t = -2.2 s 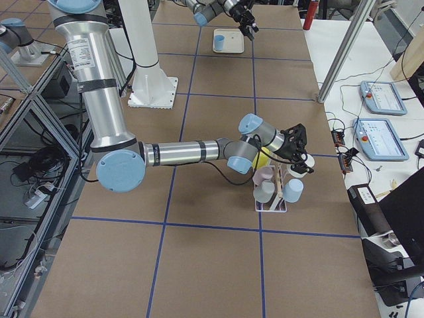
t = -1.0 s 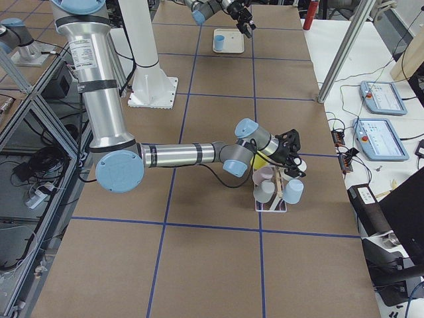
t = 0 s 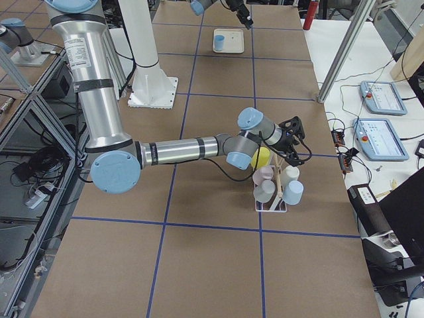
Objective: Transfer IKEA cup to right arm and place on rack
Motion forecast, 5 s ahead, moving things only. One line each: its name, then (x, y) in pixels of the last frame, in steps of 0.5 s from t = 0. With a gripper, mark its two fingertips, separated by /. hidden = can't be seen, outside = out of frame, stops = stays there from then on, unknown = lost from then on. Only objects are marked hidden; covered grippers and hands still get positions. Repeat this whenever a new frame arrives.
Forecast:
robot's left gripper: (250, 28)/(252, 24) (253, 15)/(253, 14) (248, 9)/(247, 13) (241, 14)/(238, 19) (234, 19)/(231, 24) (231, 24)/(229, 29) (226, 32)/(223, 37) (224, 33)/(221, 38) (223, 34)/(220, 38) (222, 35)/(219, 39) (220, 38)/(220, 38)
robot's right gripper: (298, 145)/(302, 162) (308, 121)/(313, 139) (293, 89)/(299, 106) (282, 65)/(283, 84) (275, 55)/(274, 74) (273, 52)/(272, 72) stops

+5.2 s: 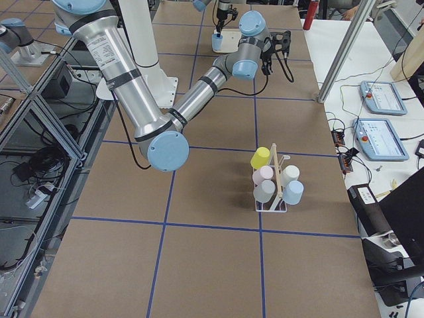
light blue cup: (217, 42) hidden hidden (263, 37) (265, 39) (268, 39) (271, 38) (276, 32) stops
robot's left gripper: (218, 37)/(218, 37) (226, 27)/(226, 27) (248, 26)/(248, 26) (260, 33)/(260, 33) (261, 41)/(261, 41) (259, 45)/(260, 45) (264, 42)/(264, 41) (268, 36)/(269, 36) (269, 32)/(269, 32) (266, 34)/(267, 34) (265, 35)/(265, 35)
robot's right gripper: (272, 51)/(270, 71) (272, 51)/(270, 71) (271, 52)/(269, 71) (271, 46)/(267, 66) (269, 43)/(264, 63) (270, 40)/(265, 60) (271, 42)/(265, 61) (265, 36)/(259, 55) (265, 32)/(259, 51) (267, 32)/(260, 50) (269, 33)/(263, 50)

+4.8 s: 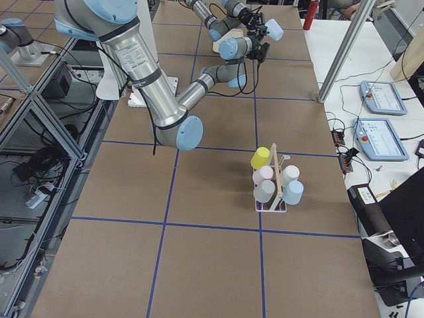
light blue cup: (274, 30) (272, 33) (270, 35) (269, 36) (267, 37) (267, 37) (266, 38) (268, 39) (272, 42) (282, 62) (290, 91)
robot's left gripper: (266, 34)/(266, 33) (264, 36)/(264, 36) (261, 38)/(261, 38) (260, 40)/(260, 39) (259, 40)/(259, 40) (258, 39)/(259, 39) (257, 41)/(257, 41) (252, 46)/(258, 39) (249, 48)/(260, 33) (250, 49)/(260, 34) (251, 50)/(258, 38)
robot's right gripper: (268, 33)/(262, 50) (269, 32)/(263, 50) (268, 32)/(262, 49) (269, 31)/(262, 49) (270, 30)/(263, 48) (271, 30)/(265, 48) (271, 31)/(265, 48) (272, 34)/(268, 46) (276, 36)/(271, 48) (291, 54)/(287, 67) (300, 87)/(300, 101)

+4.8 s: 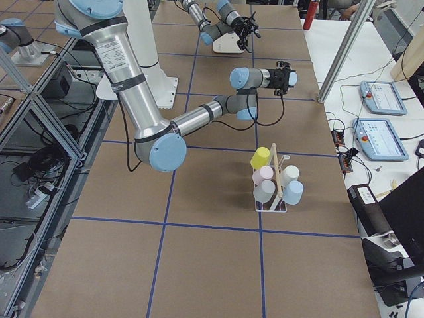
light blue cup: (288, 78) (293, 105) (297, 130) (293, 142) (292, 145) (291, 149) (290, 153) (289, 157) (288, 159) stops
robot's left gripper: (251, 51)/(259, 38) (249, 46)/(254, 36) (246, 41)/(250, 35) (246, 42)/(250, 36) (246, 43)/(250, 37) (246, 43)/(249, 37) (245, 43)/(249, 37) (245, 44)/(249, 38) (245, 44)/(249, 38) (245, 43)/(249, 37) (247, 34)/(249, 31)
robot's right gripper: (294, 73)/(293, 87) (306, 98)/(306, 112) (304, 122)/(307, 132) (300, 133)/(303, 144) (299, 136)/(302, 146) (299, 140)/(302, 150) (298, 147)/(300, 157) (295, 149)/(298, 159) (293, 144)/(297, 157) (293, 139)/(297, 153) (297, 129)/(303, 146)

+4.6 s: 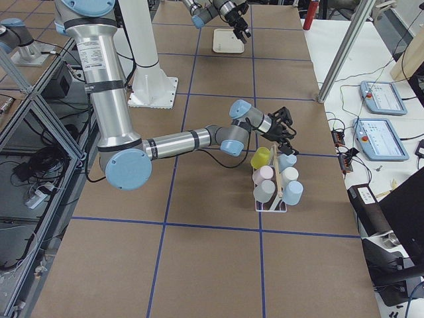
robot's left gripper: (245, 42)/(249, 36) (249, 30)/(250, 29) (251, 12)/(247, 16) (249, 4)/(244, 9) outside/(245, 5) (245, 1)/(241, 7) outside/(239, 1) outside outside outside outside
robot's right gripper: (294, 136)/(299, 151) (297, 128)/(302, 145) (286, 128)/(290, 148) (274, 142)/(280, 161) (265, 151)/(270, 171) (245, 172)/(246, 193) (234, 177)/(235, 199) (232, 178)/(233, 200) (231, 177)/(232, 199) stops

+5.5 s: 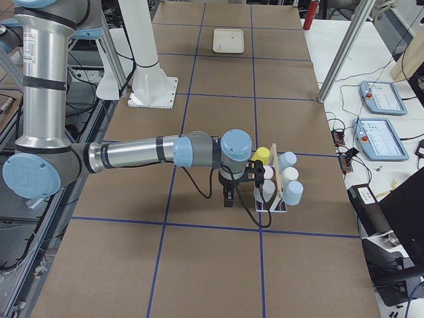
robot's right gripper: (227, 179)/(227, 202) (225, 193)/(223, 216) (227, 194)/(224, 218) stops

